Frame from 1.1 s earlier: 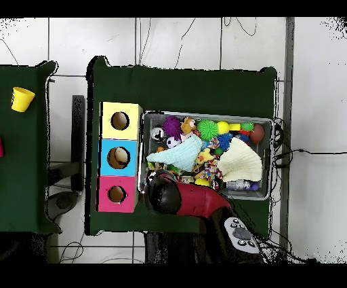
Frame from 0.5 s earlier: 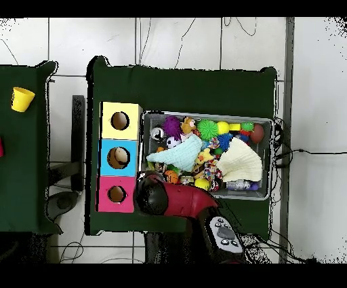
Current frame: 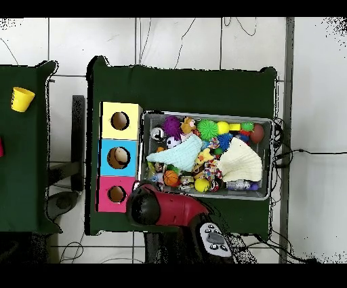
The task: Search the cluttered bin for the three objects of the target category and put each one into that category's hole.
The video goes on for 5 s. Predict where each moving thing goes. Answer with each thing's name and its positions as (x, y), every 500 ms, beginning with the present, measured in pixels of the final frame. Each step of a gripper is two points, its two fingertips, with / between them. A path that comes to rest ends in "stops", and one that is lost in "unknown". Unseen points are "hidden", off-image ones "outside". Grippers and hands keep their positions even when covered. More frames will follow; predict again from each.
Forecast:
gripper: (144, 181)/(154, 182) (153, 184)/(163, 185) (155, 187)/(165, 189) (154, 186)/(164, 188) (148, 180)/(159, 181) (146, 175)/(157, 176) (146, 176)/(156, 177) (148, 179)/(158, 180) (152, 187)/(162, 188) (156, 187)/(167, 189) (155, 186)/(165, 188)

